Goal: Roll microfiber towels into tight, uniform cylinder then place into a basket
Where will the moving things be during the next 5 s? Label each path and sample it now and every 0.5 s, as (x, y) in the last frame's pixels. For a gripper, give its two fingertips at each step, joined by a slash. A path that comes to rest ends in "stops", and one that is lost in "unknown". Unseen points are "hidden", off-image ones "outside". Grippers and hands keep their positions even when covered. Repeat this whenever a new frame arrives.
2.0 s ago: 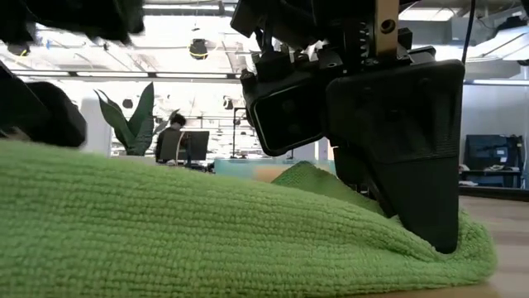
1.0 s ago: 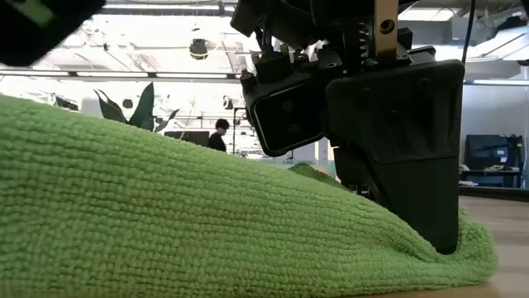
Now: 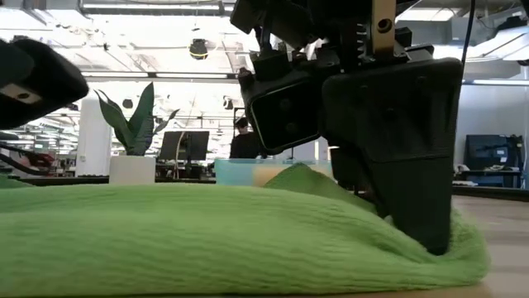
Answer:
green microfiber towel: (215, 237) (207, 237) (182, 222) (182, 220) (182, 220) (215, 210) (261, 204) (274, 204) (282, 204) stops
robot's left gripper: outside outside outside outside outside (86, 201)/(82, 203) (149, 196)/(146, 198) (176, 191)/(174, 193) (177, 191)/(175, 192) (181, 190)/(179, 192) (184, 191)/(183, 192)
robot's right gripper: (428, 258)/(427, 265) (381, 253)/(380, 274) (343, 198)/(347, 233) (377, 93)/(365, 116) outside/(364, 45) (334, 12)/(315, 47) (352, 112)/(351, 113) (353, 172)/(352, 172) (328, 176)/(327, 176) (358, 138)/(358, 139) (358, 197)/(357, 198)

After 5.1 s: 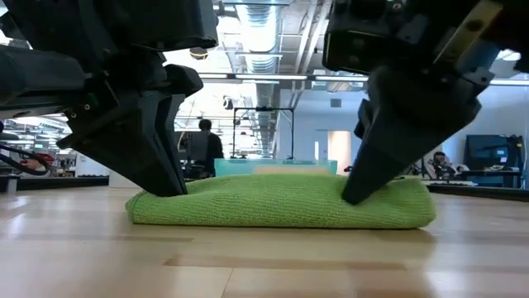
green microfiber towel: (283, 203) (272, 200) (267, 198) (264, 198) (262, 198) (263, 200) (252, 203) stops
robot's left gripper: (184, 191)/(183, 192) (184, 191)/(182, 193) (184, 191)/(182, 193) (184, 191)/(183, 192) (214, 78)/(213, 80) (216, 190)/(216, 191) (186, 221)/(186, 222) (188, 226)/(187, 228) (185, 228)/(184, 230) (183, 229)/(182, 231) (159, 234)/(157, 237)
robot's right gripper: (349, 196)/(349, 197) (325, 193)/(325, 194) (307, 199)/(307, 199) (299, 204)/(299, 204) (304, 206)/(304, 206) (303, 206)/(304, 206) (299, 205)/(302, 207) (295, 202)/(305, 208) (341, 111)/(347, 118) (403, 114)/(397, 118) (349, 172)/(342, 167)

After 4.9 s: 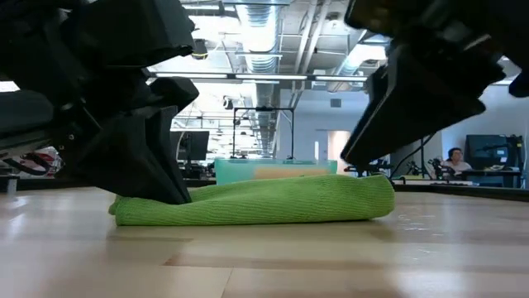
green microfiber towel: (255, 203) (251, 203) (252, 203) (304, 195) (271, 209) (270, 206) (273, 203) (272, 209) (271, 209) (263, 205) (259, 206)
robot's left gripper: (161, 234)/(159, 237) (159, 233)/(156, 236) (165, 228)/(163, 231) (169, 212)/(167, 215) (162, 212)/(160, 215) (165, 193)/(163, 195) (230, 117)/(230, 118) (236, 210)/(236, 212) (228, 213)/(227, 215) (222, 211)/(221, 214) (218, 210)/(217, 213)
robot's right gripper: (351, 163)/(345, 159) (343, 189)/(338, 183) (349, 196)/(346, 196) (442, 179)/(438, 183) (375, 212)/(375, 213) (369, 213)/(369, 213) (369, 213)/(369, 214) (369, 214)/(369, 215) (368, 210)/(368, 215) (400, 111)/(390, 128) (469, 71)/(413, 80)

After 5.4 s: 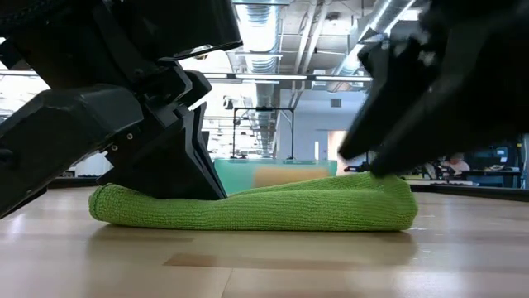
green microfiber towel: (256, 206) (249, 206) (242, 206) (235, 205) (231, 202) (231, 202) (234, 202) (251, 202) (285, 206) (274, 207) (254, 205)
robot's left gripper: (218, 211)/(217, 213) (218, 211)/(217, 213) (219, 209)/(217, 213) (216, 184)/(208, 208) (145, 44)/(122, 54) (117, 99)/(74, 122) (168, 175)/(143, 213) (147, 210)/(137, 223) (59, 225)/(56, 226) (61, 225)/(58, 225) (55, 225)/(49, 225)
robot's right gripper: (372, 168)/(341, 152) (374, 234)/(354, 214) (366, 231)/(357, 223) (365, 233)/(361, 230) (365, 235)/(362, 232) (366, 236)/(362, 233) (368, 237)/(365, 234) (390, 241)/(384, 239) outside (522, 193)/(519, 207) (440, 204)/(444, 215)

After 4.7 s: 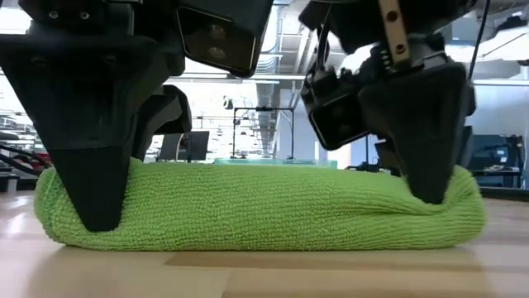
green microfiber towel: (259, 206) (250, 204) (256, 202) (265, 201) (280, 202) (295, 203) (303, 205) (314, 207) (332, 210) (349, 213) (347, 215)
robot's left gripper: (57, 225)/(51, 225) (55, 225)/(40, 226) (69, 221)/(41, 225) (59, 218)/(26, 225) (56, 209)/outside (10, 134)/outside (171, 154)/(83, 165) (182, 199)/(141, 225) (184, 162)/(141, 185) (199, 172)/(152, 196) (224, 189)/(189, 208)
robot's right gripper: (461, 210)/(463, 221) (440, 191)/(444, 202) (431, 190)/(435, 201) (426, 188)/(430, 199) (428, 187)/(432, 199) (450, 191)/(453, 202) (444, 190)/(447, 201) (448, 187)/(451, 198) (492, 188)/(494, 201) outside outside

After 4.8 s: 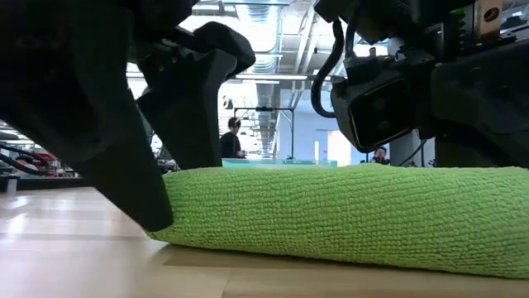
green microfiber towel: (360, 215) (329, 215) (299, 215) (276, 215) (276, 211) (310, 206) (319, 204) (325, 204) (346, 204) (368, 204) (382, 204)
robot's left gripper: (221, 183)/(175, 207) (193, 250)/(190, 252) (71, 232)/(67, 231) (51, 231)/(44, 228) (61, 236)/(5, 223) outside (49, 34)/outside (186, 162)/(123, 155) (230, 163)/(201, 169) (260, 176)/(252, 184) (250, 170)/(239, 179)
robot's right gripper: outside outside outside (505, 192)/(513, 203) (487, 191)/(496, 201) (511, 189)/(519, 201) (514, 185)/(522, 197) (517, 184)/(526, 196) (520, 185)/(527, 197) outside outside

